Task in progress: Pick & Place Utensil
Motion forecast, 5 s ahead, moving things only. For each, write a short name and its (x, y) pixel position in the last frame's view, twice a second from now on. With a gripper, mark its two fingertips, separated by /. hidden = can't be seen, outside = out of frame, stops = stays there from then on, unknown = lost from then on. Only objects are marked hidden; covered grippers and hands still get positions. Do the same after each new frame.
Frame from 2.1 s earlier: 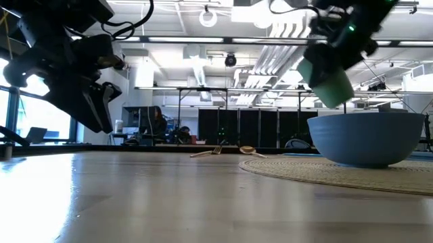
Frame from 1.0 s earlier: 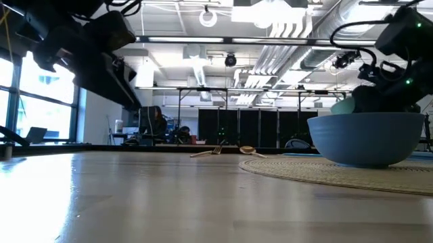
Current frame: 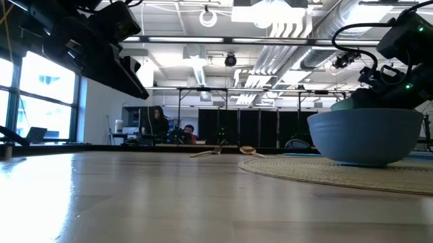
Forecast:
green cup: (359, 125) (359, 124) (362, 124) (366, 123) stops
robot's right gripper: (341, 132)/(359, 132) (341, 134)/(359, 135) (346, 124)/(363, 126) (357, 121)/(376, 126) (365, 118)/(384, 126) (375, 133)/(395, 138) (384, 126)/(404, 135) (397, 111)/(416, 124) (382, 54)/(394, 77) (311, 43)/(325, 54) (288, 109)/(305, 112)

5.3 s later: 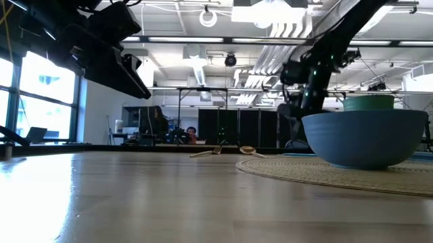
blue plastic utensil: (311, 155) (311, 155) (313, 155) (314, 155) (314, 118) (321, 81) (336, 65) (337, 78) (338, 86) (340, 90) (340, 93)
robot's left gripper: (148, 97)/(142, 97) (153, 92)/(148, 91) (154, 91)/(148, 91) (157, 89)/(152, 88) (157, 89)/(153, 89) (157, 90)/(153, 90) (157, 89)/(153, 89) (159, 87)/(155, 86) stops
robot's right gripper: (294, 141)/(309, 141) (305, 156)/(313, 156) (310, 156)/(312, 156) (313, 157)/(313, 157) (299, 123)/(299, 123) (299, 51)/(299, 51) (320, 46)/(320, 46) (326, 62)/(327, 63) (340, 46)/(344, 50) (302, 5)/(306, 11) outside/(259, 4)

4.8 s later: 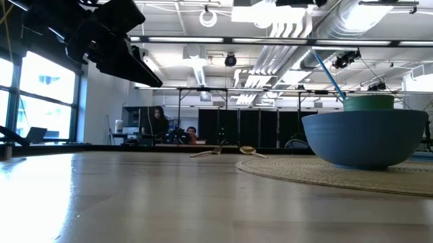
robot's right gripper: outside/(275, 3) (227, 22)/(234, 24) (226, 95)/(236, 95) (231, 106)/(241, 105) (237, 126)/(251, 127) (240, 141)/(253, 140) (245, 145)/(258, 145) (246, 146)/(259, 145) (246, 153)/(259, 153) (247, 157)/(255, 157) (249, 158)/(252, 157)

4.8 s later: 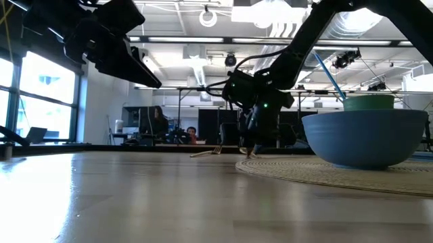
gold spoon: (250, 152) (248, 153) (247, 142) (242, 122) (271, 90) (339, 61) (381, 90) (389, 123) stops
robot's right gripper: (249, 158)/(253, 157) (250, 157)/(252, 157) (249, 146)/(251, 146) (242, 126)/(243, 126) (268, 92)/(270, 93) (343, 52)/(343, 53) (396, 91)/(396, 92) (396, 127)/(397, 127) (393, 128)/(394, 129) (389, 121)/(390, 121) (341, 57)/(342, 59)

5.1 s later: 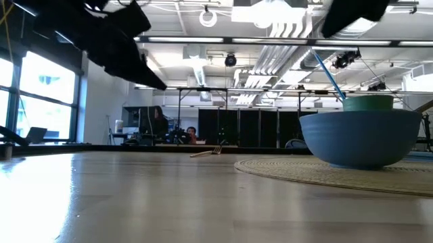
gold fork: (207, 153) (207, 153) (207, 153) (208, 153) (210, 153) (210, 153) (210, 153) (210, 153) (205, 153) (192, 151) (182, 150)
robot's left gripper: (165, 88)/(163, 87) (184, 111)/(187, 110) (194, 138)/(203, 138) (191, 149)/(203, 151) (190, 154)/(203, 155) (194, 147)/(206, 148) (199, 153)/(212, 153) (197, 161)/(204, 162) (192, 161)/(193, 161) (172, 153)/(172, 153) (144, 158)/(144, 158)
robot's right gripper: (326, 38)/(328, 41) (280, 16)/(280, 21) (273, 24)/(273, 29) (270, 15)/(271, 21) (270, 15)/(270, 20) (269, 15)/(269, 20) (267, 16)/(268, 21) (267, 16)/(268, 21) (266, 16)/(267, 21) (263, 20)/(263, 24) (216, 63)/(217, 64)

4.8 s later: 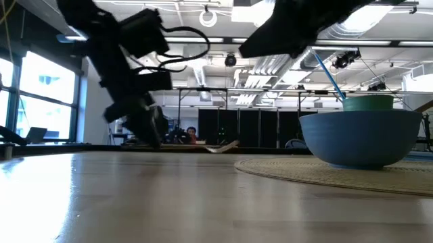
gold fork: (184, 146) (179, 155) (179, 157) (179, 160) (179, 161) (180, 161) (185, 140) (240, 83) (275, 84) (301, 103) (312, 109)
robot's left gripper: (159, 148)/(158, 148) (145, 158)/(144, 159) (151, 147)/(145, 148) (134, 104)/(130, 104) (126, 96)/(123, 96) (126, 96)/(123, 95) (127, 95)/(124, 95) (127, 95)/(124, 95) (131, 91)/(128, 90) stops
robot's right gripper: (242, 49)/(243, 52) (196, 100)/(198, 98) (192, 122)/(194, 122) (162, 139)/(171, 137) (149, 162)/(155, 161) (158, 168)/(159, 168) (159, 154)/(159, 154) (196, 78)/(197, 79) (272, 75)/(273, 76) (282, 94)/(282, 95) (283, 106)/(284, 106)

